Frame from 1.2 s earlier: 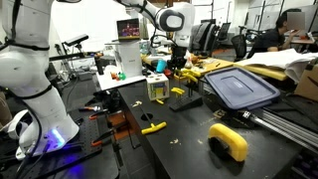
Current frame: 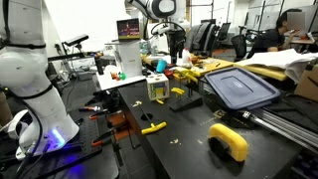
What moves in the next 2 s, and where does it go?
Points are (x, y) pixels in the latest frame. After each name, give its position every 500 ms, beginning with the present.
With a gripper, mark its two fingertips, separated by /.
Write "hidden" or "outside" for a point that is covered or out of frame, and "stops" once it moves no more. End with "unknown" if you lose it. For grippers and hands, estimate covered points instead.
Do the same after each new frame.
gripper: (175, 63)/(180, 58) (170, 58)/(170, 54) (162, 59)/(160, 56) (153, 60)/(150, 59) (148, 55)/(145, 56)

